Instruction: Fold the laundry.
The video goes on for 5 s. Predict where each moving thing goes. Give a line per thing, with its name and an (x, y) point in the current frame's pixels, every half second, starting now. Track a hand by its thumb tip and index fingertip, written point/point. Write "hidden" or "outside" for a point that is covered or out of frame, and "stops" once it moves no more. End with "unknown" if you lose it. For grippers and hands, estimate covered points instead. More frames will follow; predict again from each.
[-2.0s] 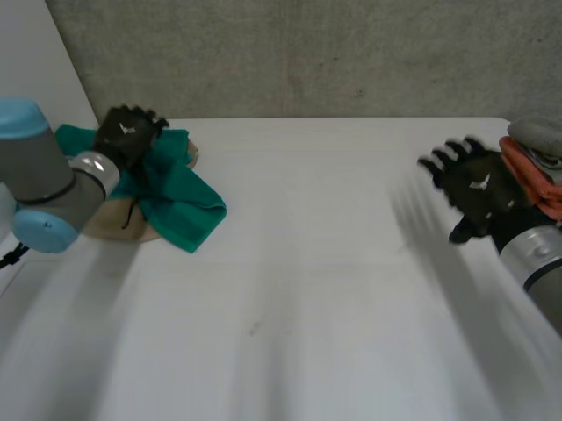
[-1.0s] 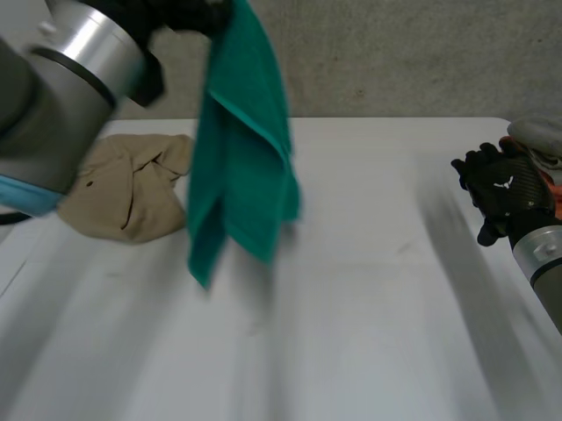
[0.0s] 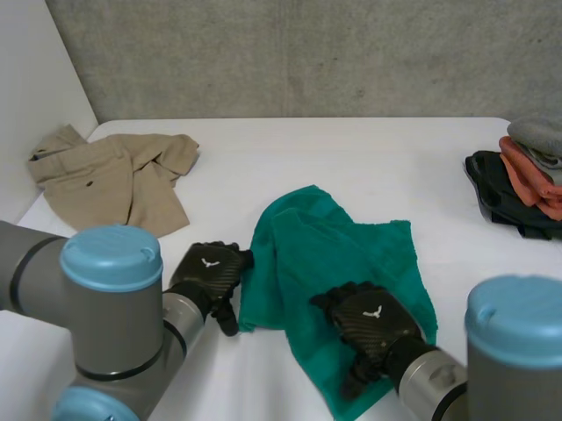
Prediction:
green towel: (338, 288) (335, 280) (345, 265) (376, 261) (383, 256) (340, 243) (328, 136) (327, 132) (325, 270) (336, 286) (339, 260)
left robot hand: (231, 331)/(250, 260) (240, 279)/(253, 235) (240, 275)/(255, 223) (264, 324)/(284, 272) (246, 295)/(260, 260) (194, 226)/(208, 192) (162, 184)/(177, 151) (183, 233)/(197, 203) (160, 329)/(184, 292) (168, 302)/(188, 269) (190, 229)/(205, 186)
right robot hand: (349, 392)/(313, 301) (349, 384)/(322, 310) (413, 315)/(390, 261) (493, 259)/(472, 210) (510, 254)/(494, 213) (527, 202)/(505, 166) (537, 170)/(511, 138) (477, 204)/(461, 173) (522, 291)/(497, 260) (515, 275)/(492, 245) (489, 232)/(468, 189)

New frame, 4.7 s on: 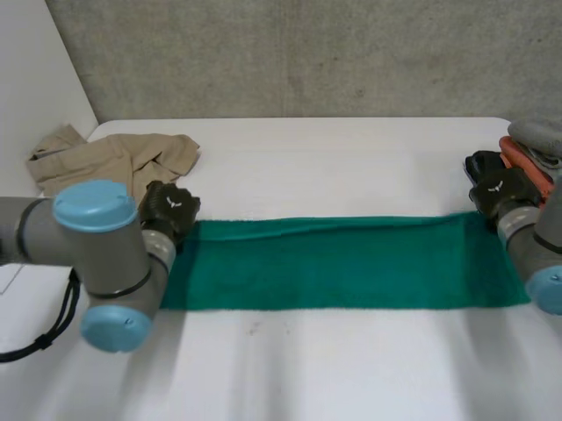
green towel: (339, 263) (339, 259) (335, 261) (331, 266) (326, 270) (317, 274) (306, 278) (296, 282) (295, 283) (294, 284) (291, 277)
left robot hand: (183, 242)/(197, 215) (194, 220)/(211, 167) (193, 225)/(213, 159) (189, 237)/(211, 161) (185, 248)/(209, 163) (196, 242)/(221, 152) (211, 231)/(236, 139) (227, 220)/(252, 125) (251, 243)/(280, 148) (276, 265)/(308, 171) (292, 266)/(332, 171)
right robot hand: (491, 226)/(473, 197) (488, 237)/(465, 183) (427, 240)/(401, 206) (351, 243)/(323, 239) (276, 245)/(246, 272) (285, 253)/(254, 251) (314, 261)/(284, 217) (344, 270)/(313, 182) (337, 302)/(304, 218) (330, 334)/(295, 253) (324, 330)/(291, 265)

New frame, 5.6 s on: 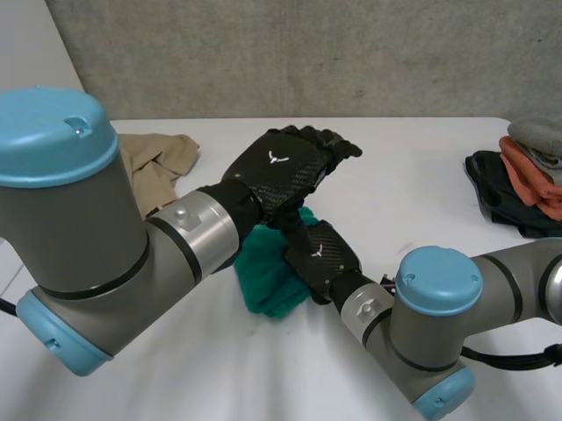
green towel: (284, 261) (409, 188) (547, 52) (547, 137) (545, 139) stops
khaki shorts: (115, 182) (115, 182) (115, 182) (115, 182) (115, 182) (115, 182) (116, 180) (266, 209) (268, 241) (272, 232) (288, 213)
left robot hand: (306, 248)/(358, 153) (326, 223)/(391, 113) (337, 207)/(407, 89) (317, 215)/(384, 104) (210, 200)/(251, 113) (102, 186)/(118, 122) (117, 204)/(126, 174) (250, 214)/(275, 137) (249, 244)/(282, 166) (277, 246)/(319, 195) (284, 213)/(322, 160)
right robot hand: (318, 298)/(290, 259) (413, 235)/(384, 195) outside outside outside (432, 239)/(396, 159) (430, 282)/(387, 211) (452, 262)/(416, 188) (443, 261)/(414, 181) (439, 275)/(407, 198) (439, 263)/(404, 188)

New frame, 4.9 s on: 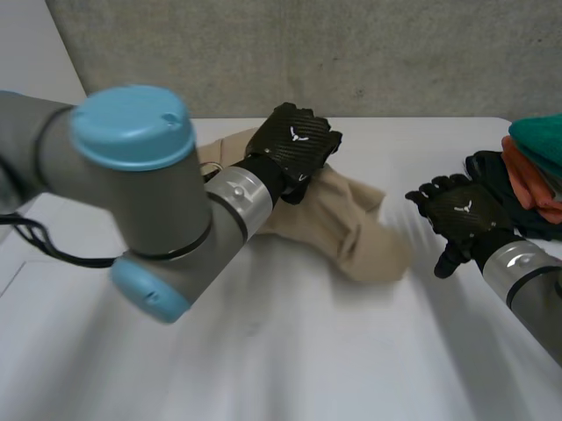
khaki shorts: (290, 197) (279, 274) (244, 218) (209, 162) (307, 246) (314, 248) (317, 234) (305, 149) (287, 225) (282, 247) (282, 245)
left robot hand: (299, 196)/(335, 146) (225, 282)/(269, 217) (178, 177)/(207, 124) (131, 73)/(145, 31) (354, 237)/(414, 167) (285, 286)/(322, 227) (218, 284)/(239, 239) (164, 75)/(194, 56) (189, 127)/(196, 66) (194, 209)/(203, 143) (189, 282)/(208, 224)
right robot hand: (441, 272)/(409, 196) (431, 227)/(385, 159) (426, 248)/(378, 178) (421, 269)/(372, 198) (470, 264)/(435, 191) (456, 266)/(422, 218) (460, 232)/(431, 206) (536, 53)/(520, 37) (422, 124)/(403, 63) (390, 197)/(367, 136) (391, 257)/(366, 207)

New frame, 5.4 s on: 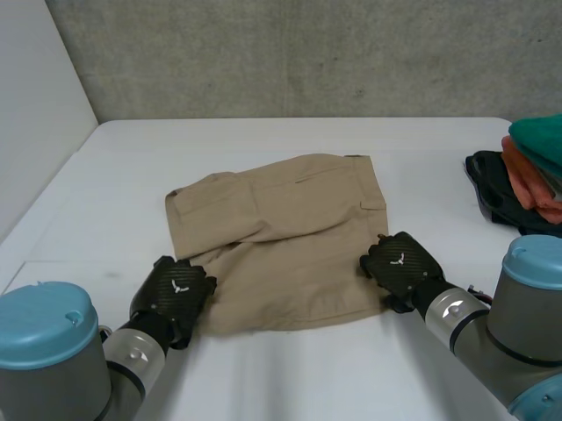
khaki shorts: (281, 244) (281, 240) (288, 250) (296, 284) (301, 301) (300, 300) (309, 109) (305, 155) (303, 251) (302, 289) (300, 289)
left robot hand: (184, 340)/(212, 289) (183, 291)/(203, 246) (167, 338)/(191, 290) (171, 346)/(198, 296) (185, 333)/(212, 289) (187, 334)/(212, 291) outside (204, 230)/(216, 188) (173, 351)/(211, 287) (184, 319)/(221, 259) (201, 252)/(220, 220)
right robot hand: (392, 304)/(364, 265) (401, 308)/(373, 266) (431, 297)/(403, 258) (450, 310)/(418, 275) (465, 344)/(413, 279) (431, 334)/(399, 295) outside (381, 210)/(360, 178) (414, 302)/(386, 272) (427, 350)/(394, 317) (426, 350)/(394, 312)

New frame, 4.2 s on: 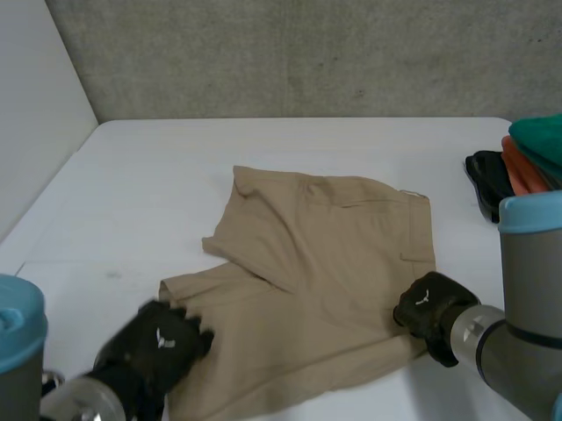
khaki shorts: (303, 288) (301, 289) (298, 288) (297, 285) (299, 281) (310, 277) (340, 276) (350, 250) (350, 248) (354, 263) (336, 264)
left robot hand: (158, 412)/(209, 336) (202, 257)/(228, 208) (190, 252)/(205, 220) (180, 314)/(202, 258) (182, 394)/(215, 312) (190, 364)/(215, 312) (221, 272)/(246, 223) (253, 191)/(265, 138) (238, 246)/(255, 178) (222, 247)/(241, 171) (266, 231)/(286, 148)
right robot hand: (430, 347)/(399, 318) (424, 353)/(391, 316) (427, 348)/(394, 309) (424, 333)/(394, 291) (423, 318)/(396, 274) (444, 323)/(417, 281) (462, 293)/(436, 251) (450, 230)/(432, 163) (464, 286)/(452, 256) (427, 230)/(401, 189) (392, 230)/(373, 158)

